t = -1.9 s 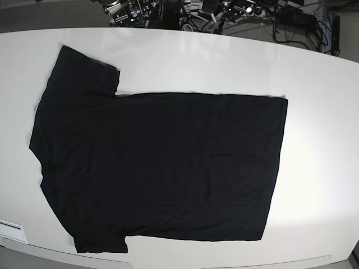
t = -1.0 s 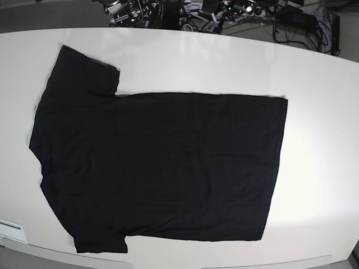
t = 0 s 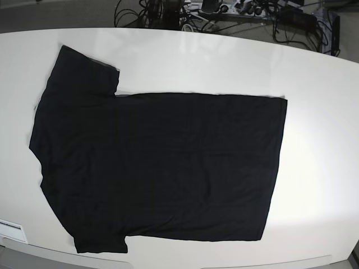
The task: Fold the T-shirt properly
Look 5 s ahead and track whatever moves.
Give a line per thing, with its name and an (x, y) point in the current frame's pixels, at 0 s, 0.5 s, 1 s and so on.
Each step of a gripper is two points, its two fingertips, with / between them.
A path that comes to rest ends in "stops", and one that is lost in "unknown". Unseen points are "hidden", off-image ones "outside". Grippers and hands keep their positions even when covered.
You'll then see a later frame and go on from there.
black T-shirt: (150, 159) (150, 159) (150, 159) (150, 159) (150, 159) (150, 159) (150, 159) (150, 160) (150, 161) (153, 147) (153, 139)
left gripper: outside outside outside outside (102, 52)/(106, 49) (105, 55)/(109, 51) (103, 57)/(107, 54) (79, 58)/(110, 54) (85, 71)/(95, 69) (76, 58)/(79, 57) (71, 56)/(74, 55)
right gripper: (236, 11)/(240, 13) (261, 11)/(265, 13) (276, 26)/(279, 29) (277, 54)/(280, 57) (275, 75)/(278, 84) (269, 88)/(273, 107) (264, 100)/(269, 122) (261, 109)/(265, 117) (262, 112)/(265, 116) (265, 89)/(268, 93) (267, 79)/(270, 83)

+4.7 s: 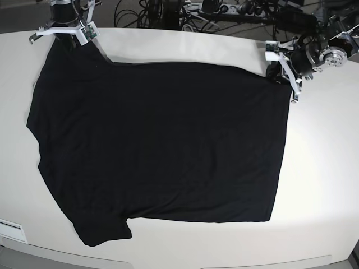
black T-shirt: (154, 140) (153, 138) (151, 135) (150, 134) (149, 140) (150, 145) (150, 145) (150, 144) (150, 144) (149, 140) (148, 123)
left gripper: (70, 50)/(73, 49) (72, 60)/(75, 59) (73, 70)/(76, 68) (76, 82)/(79, 81) (80, 109)/(84, 107) (70, 131)/(74, 130) (75, 132)/(79, 130) (72, 125)/(76, 124) (70, 118)/(73, 117) (67, 109)/(71, 108) (65, 89)/(68, 88)
right gripper: (267, 78)/(270, 81) (266, 80)/(269, 84) (266, 83)/(269, 86) (265, 94)/(269, 97) (265, 132)/(269, 135) (266, 134)/(270, 137) (261, 134)/(265, 136) (260, 129)/(264, 132) (259, 124)/(263, 127) (259, 116)/(263, 119) (262, 96)/(266, 99)

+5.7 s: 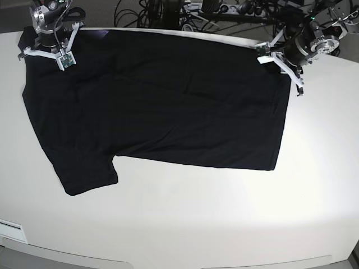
left gripper: (61, 61)/(64, 59) (59, 59)/(63, 58) (57, 59)/(60, 58) (42, 81)/(46, 79) (41, 85)/(45, 83) (41, 85)/(45, 83) (36, 121)/(43, 120) (31, 166)/(41, 165) (35, 174)/(48, 171) (49, 171)/(54, 167) (56, 160)/(59, 156)
right gripper: (266, 68)/(270, 71) (268, 66)/(271, 69) (275, 76)/(280, 79) (307, 130)/(314, 134) (287, 152)/(290, 157) (262, 161)/(265, 168) (255, 162)/(258, 168) (251, 161)/(254, 165) (251, 160)/(254, 164) (251, 160)/(254, 164) (246, 153)/(249, 157)

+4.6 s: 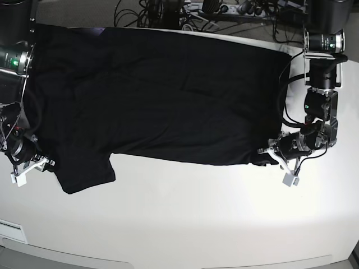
black T-shirt: (143, 97) (145, 95) (147, 93) (149, 89) (151, 80) (152, 76) (153, 74) stops
left gripper: (53, 171)/(55, 167) (57, 157)/(60, 153) (62, 143)/(64, 140) (62, 127)/(65, 124) (49, 115)/(53, 111) (45, 104)/(49, 101) (42, 97)/(46, 94) (41, 96)/(45, 93) (43, 99)/(50, 93) (45, 103)/(58, 94) (54, 97)/(65, 92)
right gripper: (251, 160)/(254, 164) (245, 151)/(248, 155) (239, 141)/(242, 146) (241, 131)/(244, 135) (260, 123)/(263, 127) (266, 119)/(269, 123) (272, 113)/(275, 117) (275, 107)/(278, 112) (275, 103)/(279, 111) (274, 101)/(281, 114) (274, 101)/(281, 114)

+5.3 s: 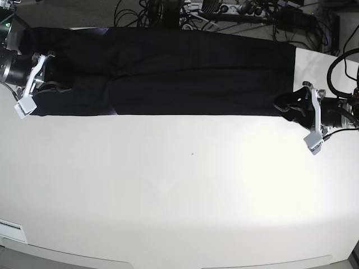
black T-shirt: (155, 73) (155, 73) (151, 76) (125, 88) (106, 89) (108, 89) stops
left gripper: (65, 92)/(71, 89) (70, 94)/(77, 92) (61, 85)/(67, 84) (36, 102)/(40, 101) (28, 103)/(32, 101) (30, 105)/(34, 104) (32, 108)/(36, 106) (33, 107)/(37, 106) (34, 106)/(38, 104) stops
right gripper: (274, 101)/(281, 114) (287, 123)/(295, 136) (300, 142)/(311, 152) (295, 139)/(306, 149) (281, 121)/(292, 128) (255, 104)/(262, 111) (229, 93)/(234, 98) (207, 102)/(220, 105) (214, 105)/(225, 109) (245, 109)/(250, 115) (209, 101)/(216, 105)

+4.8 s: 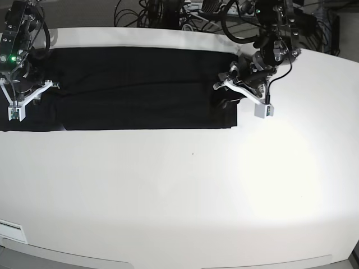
black T-shirt: (111, 89) (108, 89) (128, 91) (158, 96) (155, 100) (136, 100) (127, 100) (127, 100) (125, 100) (121, 100) (121, 99)
left gripper: (35, 104)/(39, 103) (35, 104)/(39, 103) (36, 121)/(43, 120) (57, 106)/(62, 105) (62, 106)/(68, 104) stops
right gripper: (213, 105)/(220, 109) (204, 96)/(209, 99) (232, 104)/(238, 106) (269, 111)/(275, 114) (250, 115)/(253, 119) (201, 113)/(204, 116) (176, 108)/(179, 112) (171, 116)/(175, 119) (164, 116)/(167, 120) (148, 112)/(151, 116) (143, 117)/(147, 120)

